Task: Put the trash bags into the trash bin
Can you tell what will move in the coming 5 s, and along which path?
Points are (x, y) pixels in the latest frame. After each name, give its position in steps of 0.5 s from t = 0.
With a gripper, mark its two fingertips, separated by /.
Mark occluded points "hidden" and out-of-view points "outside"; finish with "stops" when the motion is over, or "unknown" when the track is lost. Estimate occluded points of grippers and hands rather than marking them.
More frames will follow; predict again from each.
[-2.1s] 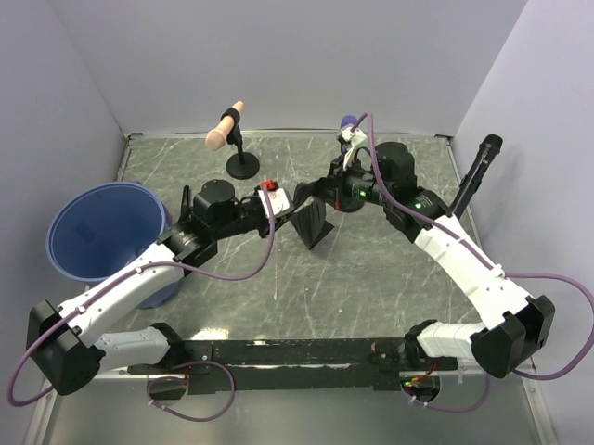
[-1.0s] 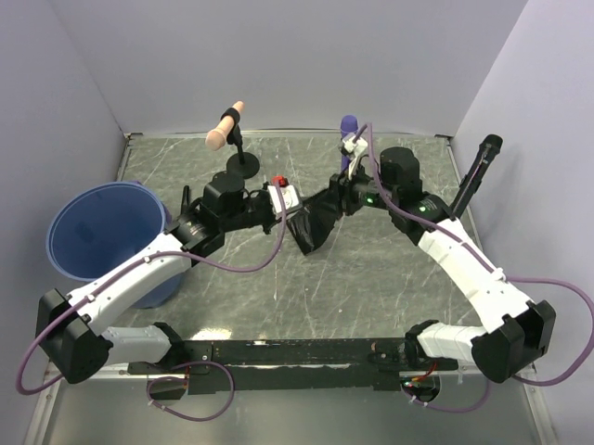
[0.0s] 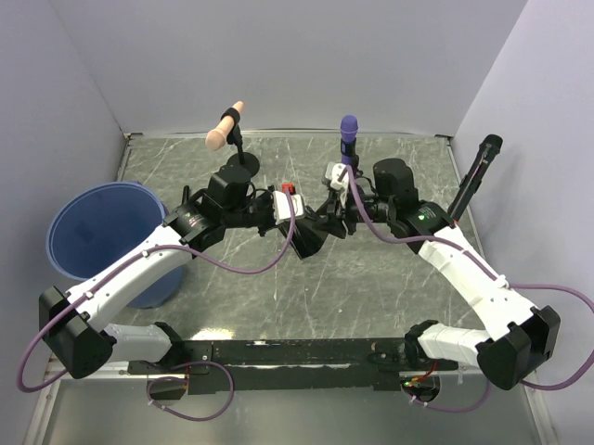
robot's left gripper: (297, 214)/(297, 214) (299, 208)/(299, 208) (302, 200)/(302, 200) (306, 182)/(306, 182) (305, 180)/(305, 180) (305, 184)/(305, 184) (305, 186)/(305, 186) (305, 186)/(305, 186) (306, 186)/(306, 186) (305, 191)/(305, 191) (303, 196)/(303, 196)
robot's right gripper: (312, 227)/(315, 214) (306, 217)/(306, 217) (302, 210)/(302, 210) (296, 198)/(296, 198) (296, 195)/(296, 195) (300, 194)/(300, 194) (300, 196)/(300, 196) (299, 196)/(299, 196) (296, 205)/(296, 205) (301, 210)/(301, 210) (302, 212)/(302, 212)

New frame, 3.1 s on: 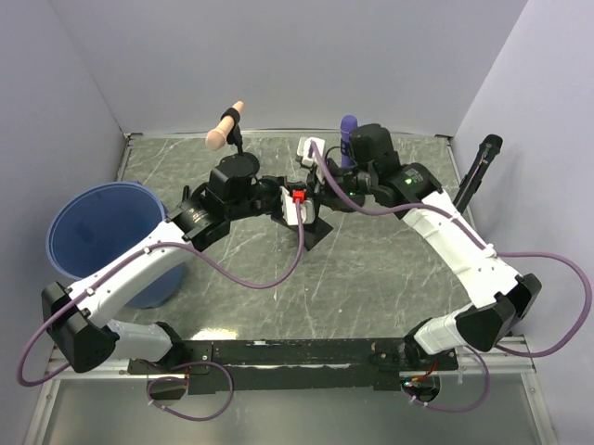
robot's left gripper: (305, 186)/(305, 186) (305, 187)/(305, 187) (304, 188)/(304, 188) (304, 193)/(304, 193) stops

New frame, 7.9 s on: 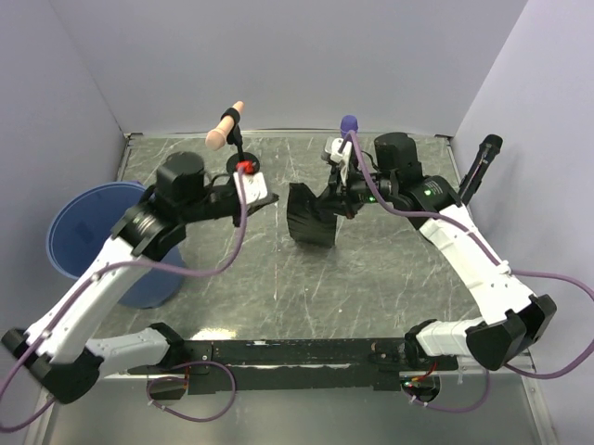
robot's left gripper: (279, 198)/(279, 198) (301, 192)/(303, 200) (307, 193)/(308, 201) (310, 196)/(310, 196) (313, 185)/(313, 197) (296, 195)/(296, 198) (303, 196)/(303, 208) (308, 199)/(308, 202) (303, 201)/(303, 201) stops
robot's right gripper: (312, 205)/(312, 205) (307, 205)/(307, 205) (306, 209)/(307, 207) (305, 207)/(305, 205) (305, 208)/(305, 207) (306, 203)/(306, 203) (303, 206)/(304, 204) (303, 209)/(304, 206) (321, 215)/(321, 211) (318, 201)/(318, 199) (304, 205)/(302, 196)

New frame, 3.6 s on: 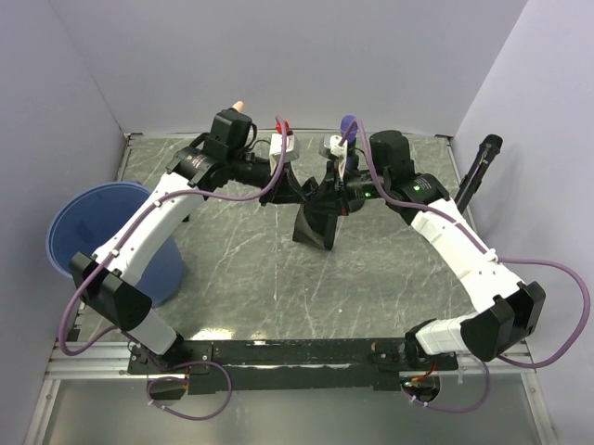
robot's left gripper: (309, 201)/(309, 201) (301, 201)/(301, 201) (300, 198)/(300, 198) (303, 197)/(303, 197) (301, 198)/(301, 198) (293, 195)/(293, 195) (305, 192)/(306, 201) (309, 194)/(309, 194) (305, 194)/(305, 194) (301, 189)/(301, 189) (303, 188)/(303, 188)
robot's right gripper: (303, 209)/(304, 206) (328, 210)/(328, 208) (313, 197)/(313, 196) (304, 205)/(302, 195) (300, 197)/(300, 197) (312, 196)/(312, 196) (309, 192)/(309, 192) (305, 190)/(305, 189) (311, 194)/(311, 194) (317, 202)/(318, 197) (300, 191)/(300, 185)

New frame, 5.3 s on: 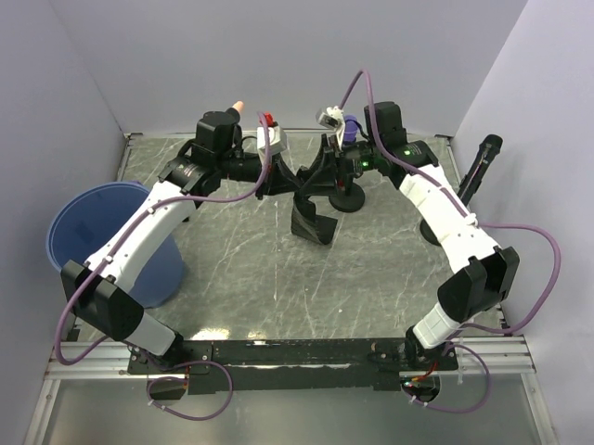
robot's left gripper: (304, 188)/(304, 188) (305, 177)/(305, 177) (306, 175)/(306, 175) (305, 176)/(305, 176) (303, 179)/(303, 179) (297, 173)/(298, 179) (314, 177)/(314, 181) (312, 176)/(312, 176) (301, 171)/(301, 174) (321, 179)/(322, 187) (318, 180)/(318, 180)
robot's right gripper: (299, 193)/(299, 185) (320, 181)/(320, 175) (306, 182)/(305, 175) (304, 179)/(304, 179) (310, 187)/(310, 187) (318, 191)/(318, 191) (311, 187)/(311, 187) (313, 184)/(313, 184) (325, 190)/(325, 190) (315, 192)/(315, 192) (316, 191)/(316, 190)

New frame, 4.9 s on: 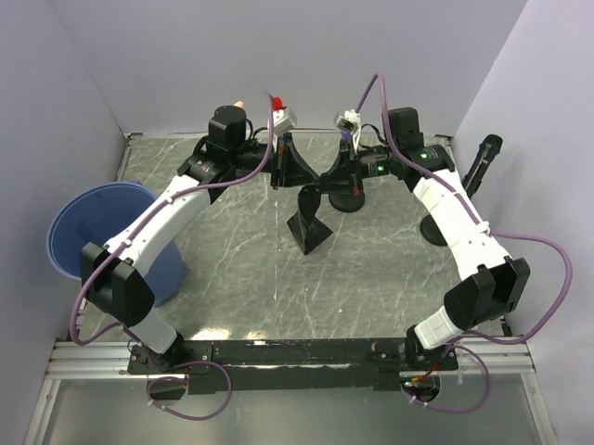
robot's left gripper: (320, 181)/(320, 181) (307, 177)/(307, 177) (317, 176)/(319, 185) (315, 179)/(315, 179) (318, 172)/(319, 182) (325, 179)/(325, 181) (321, 173)/(323, 181) (321, 178)/(321, 181) (320, 181)/(320, 181) (312, 176)/(312, 187) (313, 184)/(313, 184)
robot's right gripper: (315, 191)/(315, 191) (326, 186)/(326, 186) (321, 191)/(321, 191) (321, 191)/(321, 191) (321, 190)/(321, 190) (318, 188)/(318, 188) (319, 191)/(319, 191) (317, 189)/(317, 189) (318, 190)/(318, 190) (323, 194)/(323, 194) (309, 191)/(310, 188)

